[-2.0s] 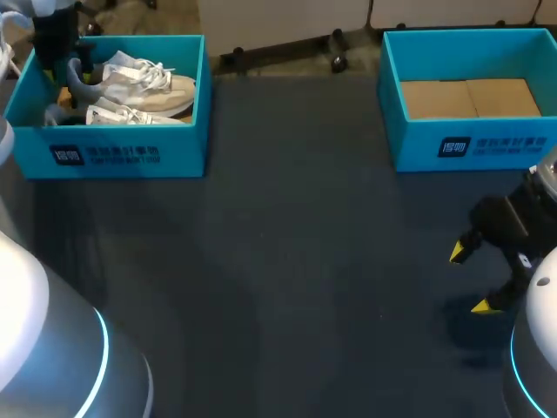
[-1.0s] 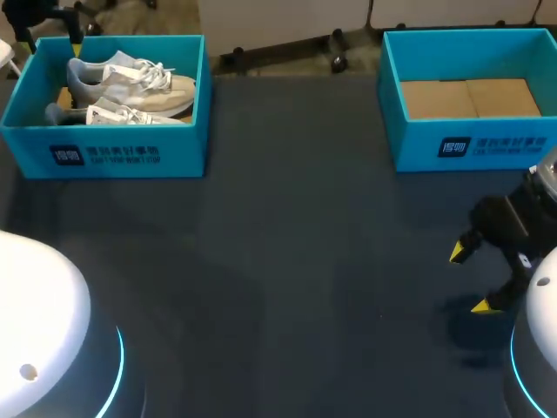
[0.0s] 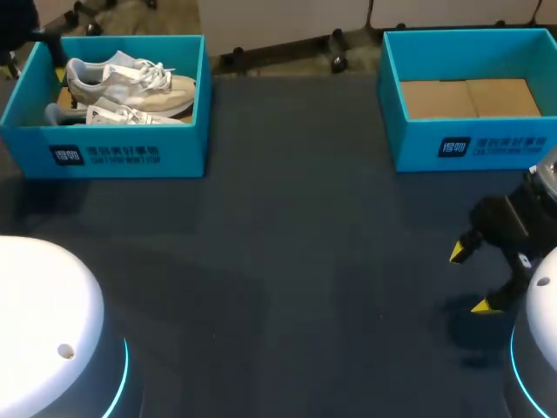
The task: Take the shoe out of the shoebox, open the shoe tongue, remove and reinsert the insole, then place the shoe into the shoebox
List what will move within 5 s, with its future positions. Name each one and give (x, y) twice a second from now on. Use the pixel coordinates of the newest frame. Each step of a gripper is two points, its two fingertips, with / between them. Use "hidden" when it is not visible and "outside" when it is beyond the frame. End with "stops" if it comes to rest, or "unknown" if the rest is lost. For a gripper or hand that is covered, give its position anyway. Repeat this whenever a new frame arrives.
white sneaker with black logo: (115, 128) (115, 128) (115, 128) (115, 128) (115, 128) (115, 128) (113, 128) (105, 118) (99, 100) (97, 75) (89, 50)
robot's left gripper: (59, 79)/(16, 77) (56, 97)/(14, 95) (64, 114)/(24, 111) (67, 124)/(29, 121) (67, 134)/(32, 132) (67, 140)/(36, 139) (56, 142)/(46, 141) (45, 132)/(36, 132) (40, 108)/(31, 109) (35, 84)/(25, 84) (17, 54)/(7, 55)

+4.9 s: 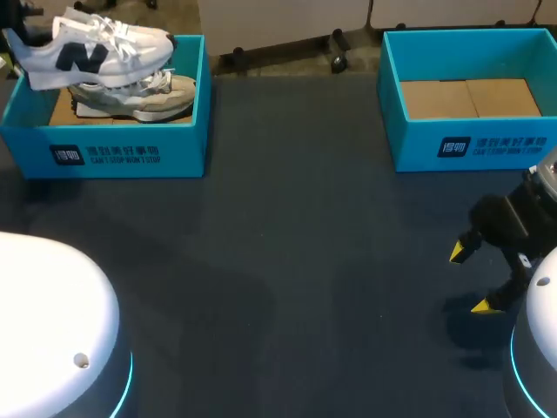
white sneaker with black logo: (90, 53) (89, 40) (92, 53) (98, 64) (141, 111) (183, 169) (217, 206) (251, 238) (276, 257) (291, 268) (305, 279)
robot's left gripper: (23, 61)/(13, 62) (8, 46)/outside outside (12, 68)/(0, 68) (59, 123)/(46, 123) (86, 158)/(74, 158) (118, 183)/(106, 182) (170, 226)/(159, 224) (185, 235)/(175, 233) (208, 257)/(199, 256) (228, 265)/(218, 264)

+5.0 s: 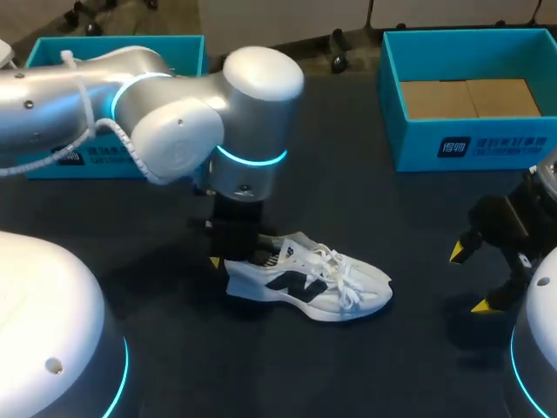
white sneaker with black logo: (305, 279) (313, 279) (316, 281) stops
robot's left gripper: (228, 265)/(218, 264) (237, 266)/(227, 266) (239, 272)/(230, 271) (260, 272)/(223, 267) (254, 248)/(203, 253) (214, 224)/(166, 248) (195, 222)/(154, 256) (158, 236)/(129, 278) (154, 239)/(135, 283) (161, 248)/(142, 289) (161, 252)/(147, 292)

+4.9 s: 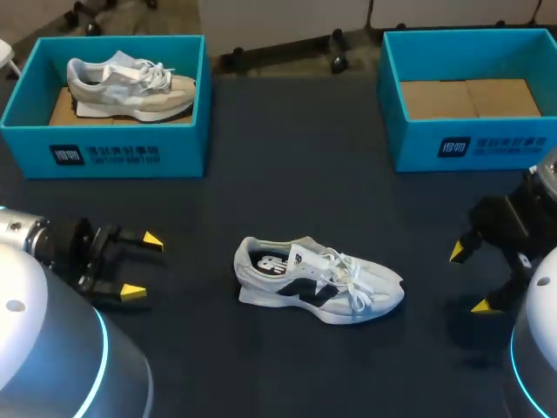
robot's left gripper: (161, 250)/(146, 290) (175, 249)/(162, 288) (205, 248)/(194, 285) (220, 246)/(210, 283) (238, 250)/(229, 286) (247, 252)/(238, 289) (255, 255)/(247, 291) (265, 257)/(257, 293) (274, 258)/(267, 295) stops

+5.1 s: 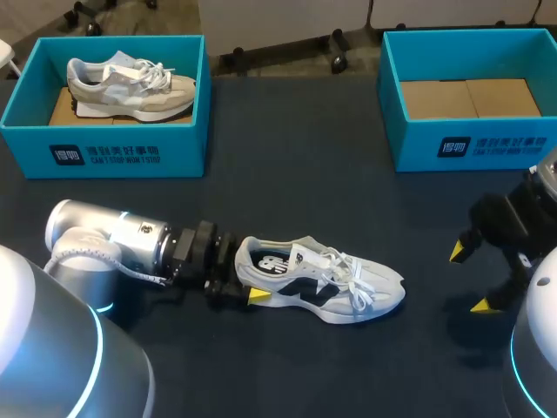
robot's right gripper: (475, 310)/(456, 265) (419, 283)/(427, 245) (383, 280)/(418, 252) (342, 267)/(394, 259) (307, 261)/(360, 257) (286, 263)/(338, 260) (281, 261)/(330, 255) (288, 262)/(337, 253) (284, 265)/(331, 253) (297, 271)/(341, 256) (302, 266)/(347, 252)

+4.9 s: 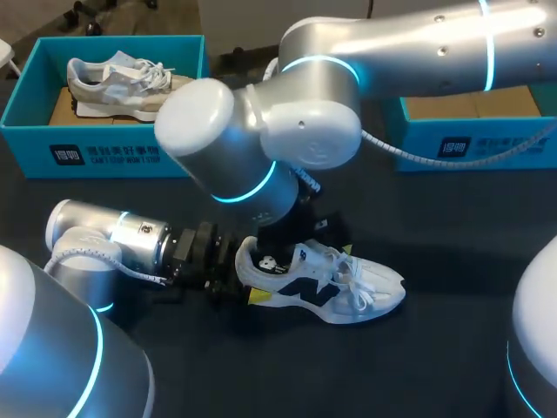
robot's right gripper: (300, 266)/(345, 251) (316, 263)/(359, 256) (316, 261)/(339, 261) (318, 259)/(333, 260) (336, 260)/(338, 260) (367, 265)/(369, 264) (384, 270)/(390, 270) (386, 275)/(400, 276) (381, 258)/(409, 252) (376, 247)/(385, 237) (363, 240)/(363, 240)

